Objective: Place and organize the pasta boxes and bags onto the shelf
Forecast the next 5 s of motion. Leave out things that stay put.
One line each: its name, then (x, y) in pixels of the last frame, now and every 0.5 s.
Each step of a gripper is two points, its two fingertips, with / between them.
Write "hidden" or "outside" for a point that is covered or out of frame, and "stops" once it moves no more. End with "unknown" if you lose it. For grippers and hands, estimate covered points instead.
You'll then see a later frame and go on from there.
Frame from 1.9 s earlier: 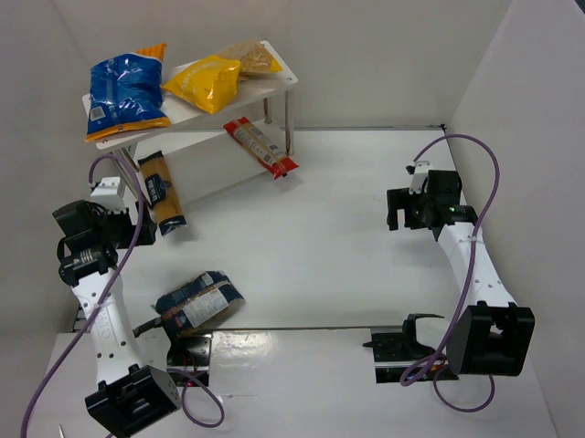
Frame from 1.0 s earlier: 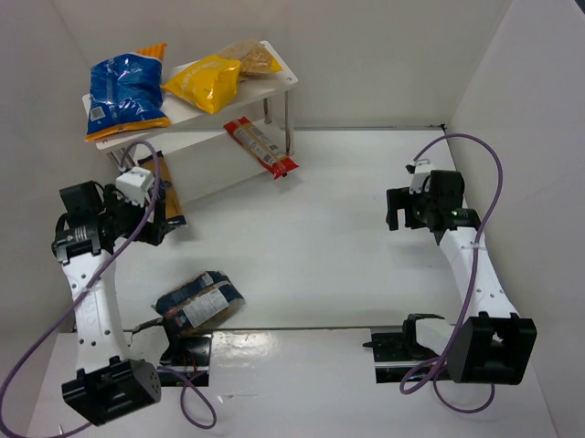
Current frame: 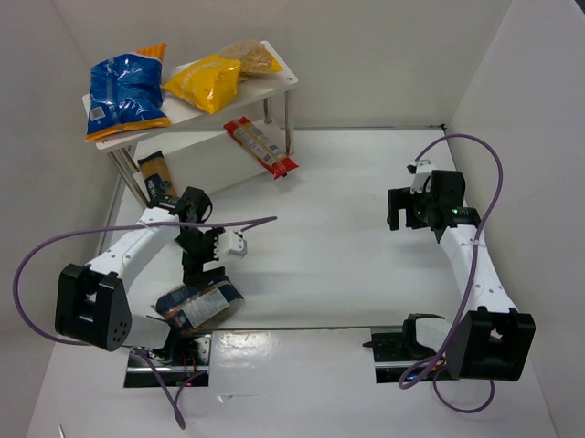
dark blue pasta bag: (198, 303) (198, 304) (214, 299) (249, 265) (272, 243) (266, 225) (263, 220) (262, 222) (257, 228) (268, 236) (263, 241)
robot's left gripper: (205, 262)/(204, 289) (209, 271)/(210, 296) (217, 289)/(217, 289) (264, 241)/(264, 241) (270, 232)/(270, 232) (262, 207)/(262, 207) (259, 206)/(259, 206) (262, 210)/(262, 210) (256, 212)/(258, 214) (234, 174)/(246, 195) (180, 198)/(205, 217)
robot's right gripper: (388, 219)/(419, 215) (388, 219)/(419, 215) (389, 219)/(419, 214) (389, 218)/(420, 213) (359, 224)/(379, 209) (296, 243)/(301, 221) (279, 220)/(283, 197) (272, 228)/(271, 206) (264, 231)/(264, 217) (268, 236)/(270, 222) (264, 247)/(265, 230)

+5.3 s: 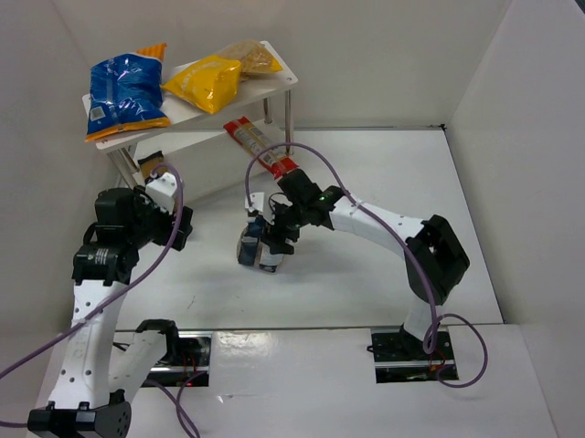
dark blue pasta bag: (261, 244) (258, 246) (254, 247) (251, 248) (250, 244) (255, 220) (248, 202) (231, 186) (218, 181) (214, 181) (213, 178)
robot's left gripper: (162, 213)/(191, 227) (153, 210)/(185, 221) (153, 211)/(184, 221) (145, 211)/(177, 219) (120, 215)/(155, 217) (105, 220)/(141, 219) (87, 227)/(126, 222) stops
robot's right gripper: (271, 253)/(272, 229) (276, 264)/(275, 235) (263, 259)/(263, 231) (258, 258)/(258, 241) (255, 246)/(259, 229) (255, 224)/(263, 209) (248, 205)/(256, 189) (234, 197)/(235, 182) (220, 193)/(217, 181) (221, 193)/(217, 183) (218, 188)/(215, 179)

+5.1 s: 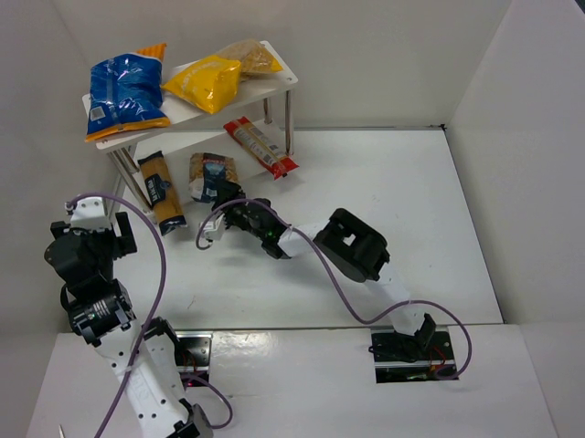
dark blue pasta bag: (213, 178) (212, 154) (216, 150) (221, 149) (222, 153) (222, 154) (218, 151) (213, 153) (210, 155) (205, 154) (197, 156)
robot's right gripper: (217, 188)/(215, 178) (214, 166)/(221, 154) (217, 159)/(228, 148) (217, 160)/(228, 149) (222, 172)/(234, 157) (224, 173)/(234, 161) (217, 169)/(227, 157) (211, 176)/(225, 160) (218, 184)/(227, 172) (211, 179)/(220, 167) (206, 182)/(219, 164)

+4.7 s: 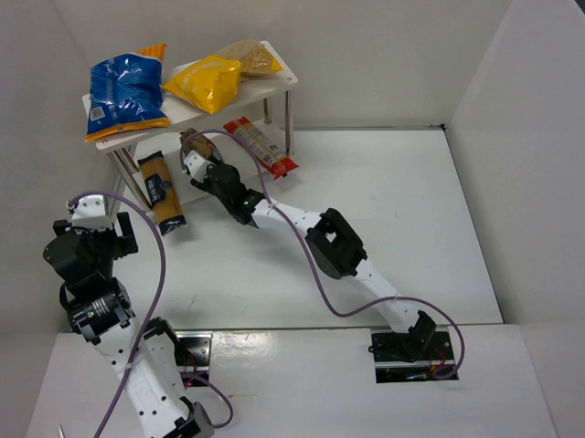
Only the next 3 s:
dark blue pasta bag: (201, 152) (194, 160) (195, 175) stops
robot's left gripper: (88, 228)/(125, 223) (89, 228)/(126, 223) (89, 228)/(126, 223) (90, 227)/(128, 223) (121, 224)/(157, 228) (157, 222)/(186, 233) (161, 224)/(189, 233)
robot's right gripper: (208, 178)/(217, 166) (206, 187)/(222, 166) (229, 210)/(244, 186) (250, 214)/(268, 185) (360, 186)/(388, 178) (401, 196)/(434, 197) (405, 204)/(437, 206)

